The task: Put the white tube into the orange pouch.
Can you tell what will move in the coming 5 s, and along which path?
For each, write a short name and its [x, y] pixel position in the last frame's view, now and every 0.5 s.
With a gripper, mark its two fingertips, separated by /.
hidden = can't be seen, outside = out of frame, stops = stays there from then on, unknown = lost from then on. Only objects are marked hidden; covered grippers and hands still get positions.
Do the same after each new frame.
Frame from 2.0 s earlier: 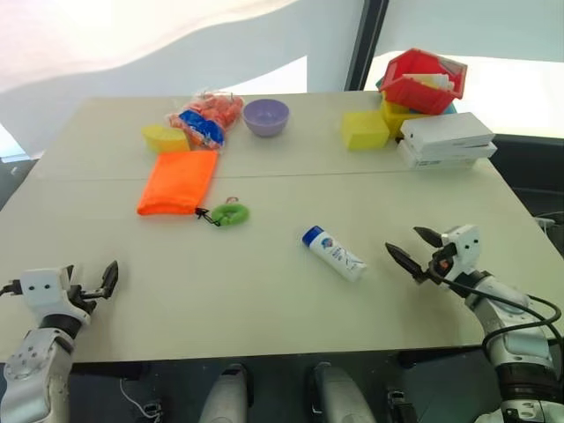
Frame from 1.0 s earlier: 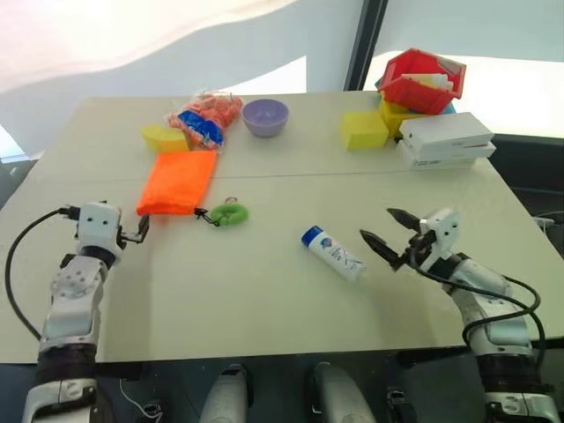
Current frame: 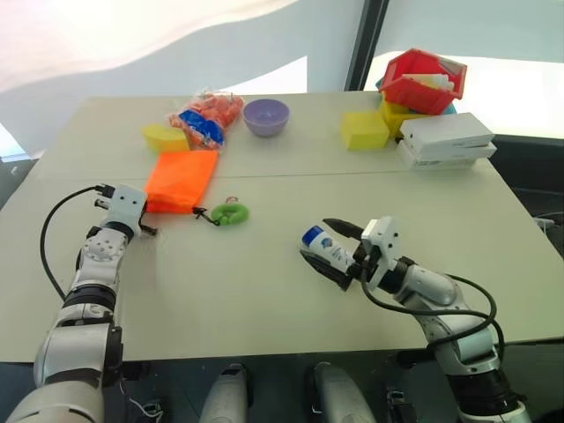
orange drawstring pouch: [180, 182] [180, 187] [183, 226] [178, 243] [177, 249] [180, 249] [182, 249] [182, 249] [189, 249] [188, 254] [187, 258]
white tube with blue cap: [335, 254] [335, 254] [335, 254] [335, 253] [320, 257] [282, 266] [250, 275] [240, 268] [214, 256] hidden [202, 259]
left gripper: [144, 207]/[147, 209] [155, 215]/[159, 215] [205, 245]/[209, 246] [176, 261]/[179, 262] [168, 266]/[171, 267] [181, 262]/[184, 263] [192, 259]/[195, 261] [199, 257]/[201, 259] [216, 262]/[219, 264] [221, 271]/[223, 273] [210, 266]/[211, 269]
right gripper: [300, 250]/[323, 219] [300, 252]/[323, 221] [306, 252]/[327, 222] [318, 260]/[340, 235] [310, 268]/[329, 245] [277, 279]/[291, 257] [251, 289]/[261, 268] [240, 281]/[249, 262] [218, 269]/[225, 255] [199, 273]/[203, 258] [214, 274]/[217, 260]

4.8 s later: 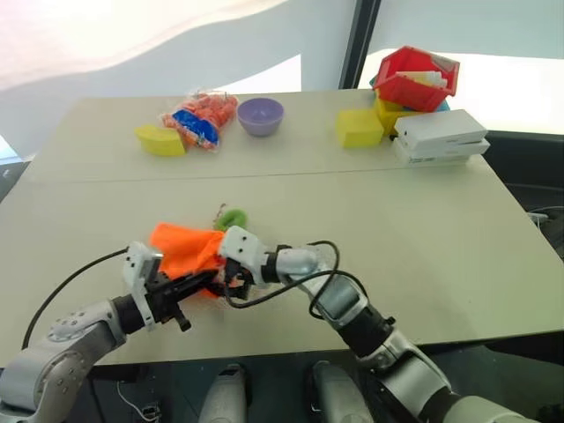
orange drawstring pouch: [188, 257] [186, 258] [180, 267] [175, 273] [181, 269] [184, 269] [186, 270] [188, 270] [191, 270] stops
white tube with blue cap: [201, 259] [203, 260] hidden [182, 271] [185, 269] [187, 267] hidden hidden hidden hidden hidden
fuzzy green ring: [231, 223] [228, 224] [228, 230] [224, 235] [233, 232] [258, 229] [288, 225] [291, 214] [296, 212] [292, 205] [289, 195]
left gripper: [216, 270]/[218, 272] [200, 262]/[202, 263] [185, 300]/[187, 303] [166, 290]/[186, 302] [175, 271]/[191, 285] [182, 245]/[195, 259] [196, 218]/[212, 241] [222, 210]/[237, 235] [223, 211]/[237, 237] [229, 211]/[247, 243] [249, 213]/[272, 250]
right gripper: [201, 282]/[204, 263] [233, 262]/[235, 257] [240, 262]/[242, 258] [231, 235]/[238, 222] [237, 233]/[241, 223] [262, 229]/[265, 222] [295, 223]/[298, 219] [299, 212]/[302, 208] [303, 210]/[307, 205] [300, 204]/[303, 199] [298, 196]/[300, 190]

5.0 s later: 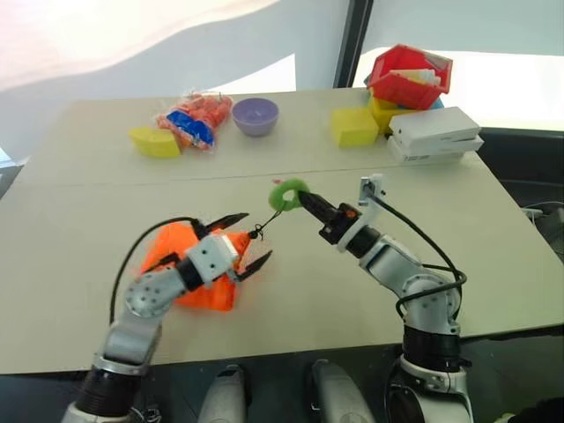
orange drawstring pouch: [194, 267] [193, 264] [216, 259] [222, 260] [225, 262] [226, 263] [227, 262] [229, 261] [229, 261] [225, 258] [222, 257]
fuzzy green ring: [289, 195] [301, 200] [337, 224] [331, 269] [329, 268] [329, 256] [330, 249] [331, 234] [330, 223] [324, 210] [321, 209]
left gripper: [249, 213]/[272, 250] [245, 214]/[272, 246] [242, 222]/[271, 254] [222, 244]/[245, 278] [210, 255]/[230, 289] [211, 251]/[231, 285] [221, 241]/[242, 276] [237, 230]/[257, 267] [265, 220]/[282, 263] [279, 218]/[297, 256] [282, 218]/[303, 252]
right gripper: [298, 196]/[300, 190] [309, 200]/[311, 195] [345, 226]/[347, 221] [338, 267]/[342, 261] [334, 265]/[344, 252] [324, 267]/[336, 244] [316, 273]/[328, 249] [322, 248]/[330, 234] [325, 226]/[330, 222] [321, 211]/[324, 206] [317, 209]/[321, 205]

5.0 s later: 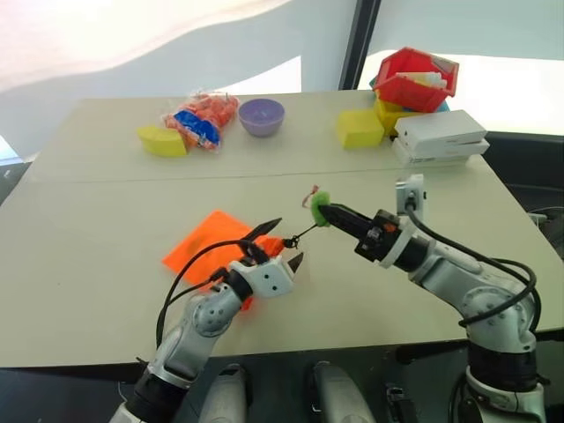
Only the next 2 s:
fuzzy green ring: [321, 209] [316, 209] [324, 208] [323, 213] [298, 221]
left gripper: [282, 218]/[303, 252] [285, 225]/[298, 243] [276, 239]/[282, 247] [252, 249]/[266, 267] [223, 235]/[250, 269]
right gripper: [317, 209]/[321, 205] [313, 210]/[316, 206] [323, 208]/[326, 204] [332, 213]/[343, 205] [323, 233]/[345, 219]

